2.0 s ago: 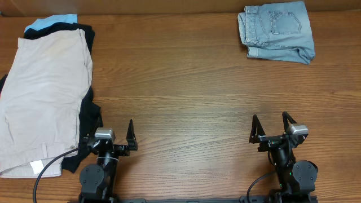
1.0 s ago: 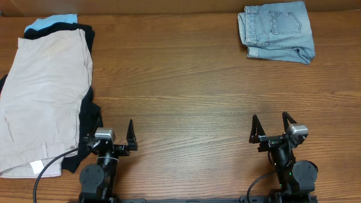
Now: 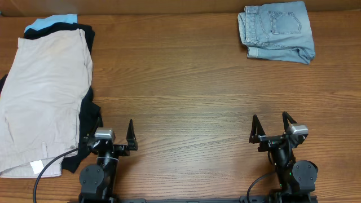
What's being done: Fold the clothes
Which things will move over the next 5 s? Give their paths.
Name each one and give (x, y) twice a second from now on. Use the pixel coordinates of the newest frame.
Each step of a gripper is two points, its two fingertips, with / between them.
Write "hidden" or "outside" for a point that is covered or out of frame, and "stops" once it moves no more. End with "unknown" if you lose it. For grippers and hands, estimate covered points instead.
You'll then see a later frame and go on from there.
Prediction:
beige shorts: (45, 103) (45, 103) (45, 103) (45, 103) (45, 103) (45, 103) (45, 103) (45, 103) (45, 103) (67, 95) (88, 87)
robot's left gripper: (101, 119)/(131, 120) (92, 115)/(124, 115) (65, 125)/(103, 121) (65, 99)/(106, 97) (57, 69)/(91, 63) (4, 84)/(31, 67) outside/(20, 100) (3, 120)/(13, 112) (15, 113)/(15, 113) (39, 88)/(39, 88) (90, 42)/(90, 42)
robot's right gripper: (255, 116)/(283, 113) (250, 120)/(277, 115) (262, 120)/(294, 112) (252, 98)/(281, 94) (240, 87)/(265, 87) (240, 88)/(264, 89) (243, 93)/(269, 95) (243, 91)/(269, 92) (243, 90)/(269, 92) (244, 85)/(269, 86) (245, 87)/(270, 89)

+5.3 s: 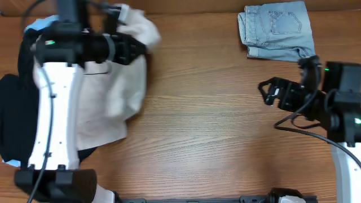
beige shorts: (102, 82) (134, 84) (148, 86) (144, 84) (144, 84) (144, 84) (144, 84) (144, 84) (169, 91) (188, 96) (191, 96)
robot's left gripper: (150, 48)/(150, 48) (221, 74)/(228, 79) (166, 41)/(192, 43) (110, 43)/(142, 42) (83, 59)/(117, 52) (64, 67)/(100, 57) (71, 71)/(104, 61) (71, 70)/(104, 61) (71, 68)/(104, 59) (76, 71)/(108, 63) (81, 68)/(111, 60)
robot's right gripper: (262, 87)/(287, 93) (298, 87)/(323, 102) (293, 92)/(318, 107) (263, 89)/(287, 98) (207, 85)/(229, 84) (166, 105)/(186, 105) (162, 102)/(176, 101) (168, 108)/(173, 108) (204, 107)/(205, 107) (240, 105)/(251, 109) (193, 112)/(215, 109)

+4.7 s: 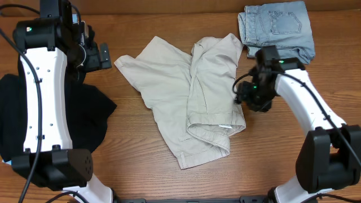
beige shorts: (191, 96) (191, 96) (193, 96) (198, 96) (215, 97) (226, 99) (226, 99) (223, 99) (219, 99) (204, 100) (189, 100)
robot's left gripper: (79, 71)/(110, 64) (81, 67)/(111, 60) (81, 67)/(111, 60) (81, 66)/(111, 59) (79, 65)/(109, 59) (81, 63)/(111, 57) (122, 62)/(146, 66) (158, 68)/(179, 77) (141, 79)/(163, 84) (105, 100)/(130, 98) (127, 48)/(154, 51)
robot's right gripper: (233, 103)/(248, 108) (181, 121)/(203, 113) (194, 118)/(199, 117) (232, 98)/(233, 99) (301, 92)/(302, 93) (307, 95)/(321, 113) (261, 101)/(279, 112) (240, 105)/(261, 112) (236, 108)/(258, 116) (231, 124)/(253, 132) (229, 122)/(250, 130)

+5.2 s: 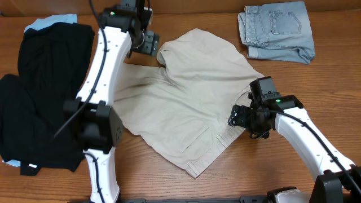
beige shorts: (183, 100) (183, 100) (183, 100) (177, 94) (175, 92) (175, 92) (186, 97) (200, 104) (208, 108) stops
robot's left gripper: (132, 46)/(153, 50) (146, 56)/(163, 60) (162, 59)/(163, 59) (138, 39)/(138, 39) (108, 42)/(131, 50) (85, 5)/(119, 11) (81, 14)/(121, 20) (75, 19)/(116, 24) (109, 30)/(140, 35) (141, 58)/(162, 61) (149, 66)/(167, 68)
robot's right gripper: (229, 122)/(250, 130) (229, 123)/(251, 131) (229, 122)/(251, 130) (228, 120)/(251, 128) (227, 115)/(249, 123) (222, 117)/(236, 124) (219, 123)/(221, 124) (264, 139)/(264, 139) (279, 96)/(297, 111) (252, 91)/(273, 102) (252, 90)/(273, 101)

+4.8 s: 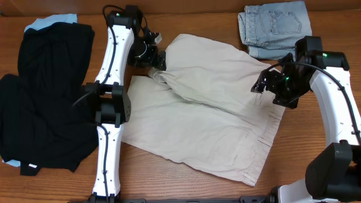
beige shorts: (208, 108) (208, 108) (203, 108) (181, 103) (183, 105) stops
robot's left gripper: (146, 66)/(166, 68) (158, 67)/(171, 69) (158, 69)/(158, 69) (147, 41)/(147, 41) (164, 72)/(167, 73) (185, 72)/(192, 75) (160, 57)/(185, 62) (114, 58)/(138, 52) (127, 72)/(147, 71) (150, 60)/(166, 63) (164, 65)/(164, 65)
robot's right gripper: (252, 91)/(273, 102) (252, 90)/(273, 100) (251, 89)/(272, 99) (232, 104)/(253, 111) (234, 103)/(255, 111) (263, 97)/(281, 111) (271, 94)/(289, 109) (265, 93)/(284, 107) stops

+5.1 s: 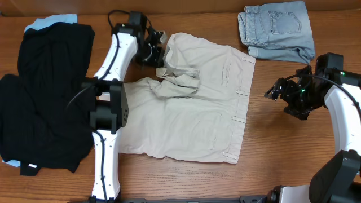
robot's left gripper: (162, 63)/(162, 63) (128, 41)/(137, 41) (152, 59)/(166, 60) (168, 57)/(178, 60) (174, 60)/(178, 60) (165, 55)/(166, 55) (163, 51)/(168, 53) (173, 52)/(182, 55) (174, 57)/(181, 59) (179, 58)/(179, 58) (136, 26)/(136, 26)

